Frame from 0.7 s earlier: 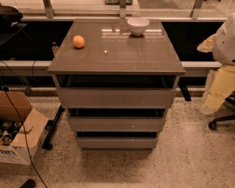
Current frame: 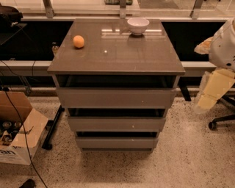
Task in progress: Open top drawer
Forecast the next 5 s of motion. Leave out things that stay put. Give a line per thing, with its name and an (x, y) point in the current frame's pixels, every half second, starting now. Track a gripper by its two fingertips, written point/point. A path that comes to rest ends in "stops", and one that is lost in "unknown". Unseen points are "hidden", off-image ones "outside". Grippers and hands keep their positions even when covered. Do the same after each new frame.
gray top drawer: (116, 93) (116, 93) (116, 93) (116, 93) (116, 93) (116, 93) (116, 93) (116, 93) (116, 93) (116, 95) (116, 98)
robot gripper: (195, 50)/(198, 111) (185, 58)/(180, 111) (176, 66)/(167, 112) (170, 73)/(159, 114) (165, 77)/(153, 116) (158, 80)/(146, 118) (151, 83)/(140, 118) (147, 84)/(138, 116) (145, 86)/(138, 112) (145, 91)/(141, 107) (143, 97)/(143, 104)

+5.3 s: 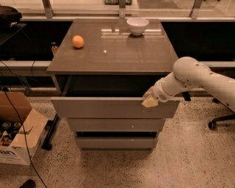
gray top drawer: (116, 98) (116, 97) (116, 97) (116, 97) (116, 98) (116, 100) (116, 103) (116, 103) (116, 103) (116, 104) (115, 107)
robot gripper: (143, 97)/(143, 104) (144, 94)/(141, 113) (149, 89)/(142, 121) (149, 91)/(143, 121) (148, 95)/(144, 117) (146, 102)/(145, 115) (144, 105)/(143, 120) (149, 98)/(146, 126) (154, 99)/(151, 131) (158, 104)/(155, 136) (159, 113)/(156, 134)

